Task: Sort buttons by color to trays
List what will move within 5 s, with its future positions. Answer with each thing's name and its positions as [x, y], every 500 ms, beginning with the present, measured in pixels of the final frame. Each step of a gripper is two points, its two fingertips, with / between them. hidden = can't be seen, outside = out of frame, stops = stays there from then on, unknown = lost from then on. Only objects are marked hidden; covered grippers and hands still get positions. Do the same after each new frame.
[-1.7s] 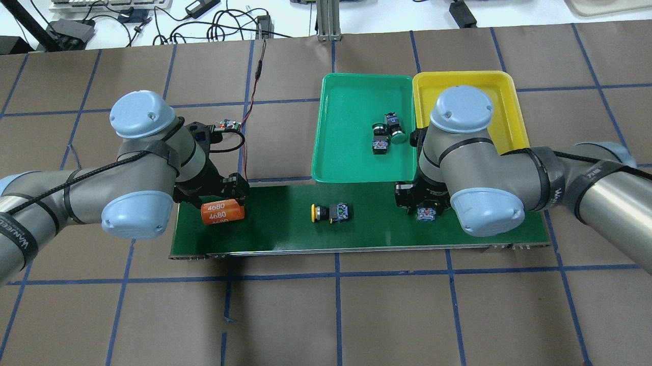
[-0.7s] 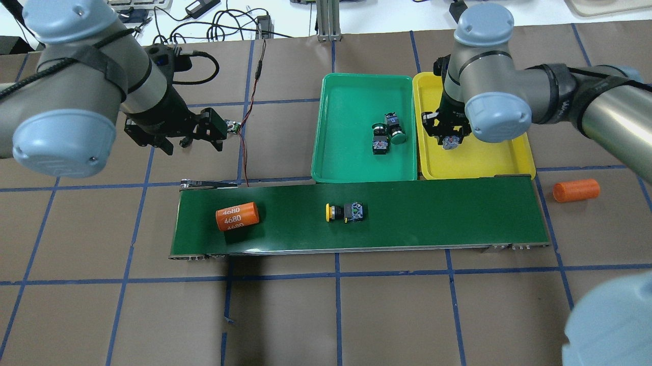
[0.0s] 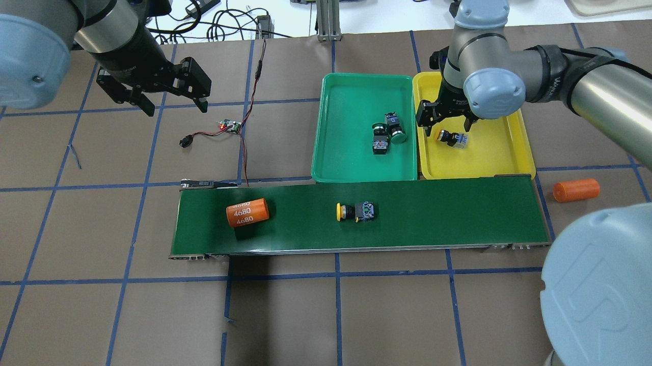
orange cylinder labeled 4680: [248, 212] [256, 213] [264, 213] [272, 213] [280, 212] [289, 212] [298, 212] [306, 212] [314, 211] [324, 211] [330, 210]
yellow push button: [356, 211] [364, 211] [372, 211] [381, 210] [389, 210] [398, 210] [406, 209] [412, 206] [417, 203] [444, 155] [468, 141]
robot's left gripper: [155, 114]/[204, 110] [155, 127]/[204, 124] stops
robot's right gripper: [432, 134]/[470, 130] [446, 161]/[487, 152] [449, 176]/[489, 164] [452, 195]/[484, 172] [457, 207]/[472, 172] [445, 216]/[454, 179] [428, 220]/[435, 183] [423, 220]/[429, 189] [429, 208]/[432, 192] [451, 161]/[456, 145] [481, 152]/[487, 137]

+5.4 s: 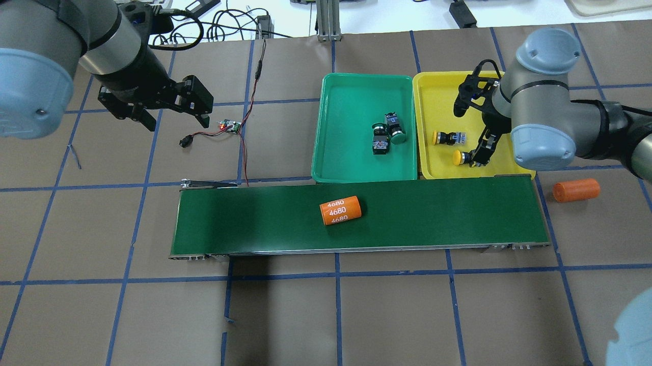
orange cylinder labeled 4680: [340, 210] [347, 210] [358, 209] [367, 209] [376, 209] [384, 209] [393, 209] [400, 208] [407, 208] [416, 207] [425, 207]
robot's right gripper: [477, 156]/[490, 126] [453, 132]/[484, 108] [439, 110]/[487, 97] [446, 116]/[504, 116] [452, 115]/[511, 115] [452, 113]/[511, 113] [452, 113]/[511, 113] [453, 114]/[512, 113] [457, 114]/[517, 114] stops

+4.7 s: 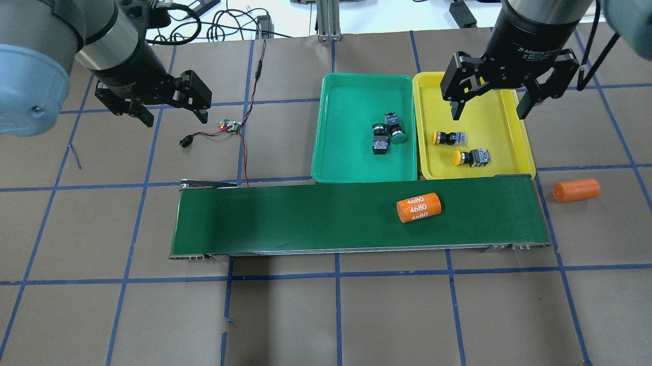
orange cylinder labeled 4680: [419, 207] [429, 207] [434, 207] [445, 206] [454, 206] [462, 205] [471, 205] [479, 204] [487, 204] [495, 204] [502, 203]
robot's left gripper: [155, 123]/[204, 119] [155, 123]/[204, 119] [153, 122]/[203, 119] [142, 128]/[194, 125] [134, 126]/[186, 124] stops

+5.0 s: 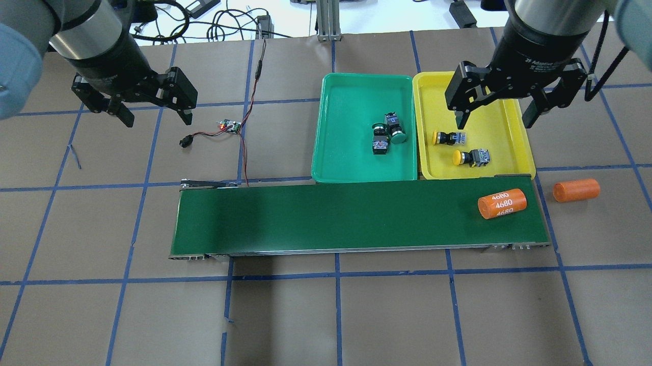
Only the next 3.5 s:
orange cylinder labeled 4680: [502, 203] [511, 203] [521, 202] [529, 202] [538, 202] [561, 203] [581, 218] [592, 233]
plain orange cylinder: [577, 190] [577, 190] [577, 190] [577, 190] [577, 190] [577, 190] [574, 177] [574, 176]

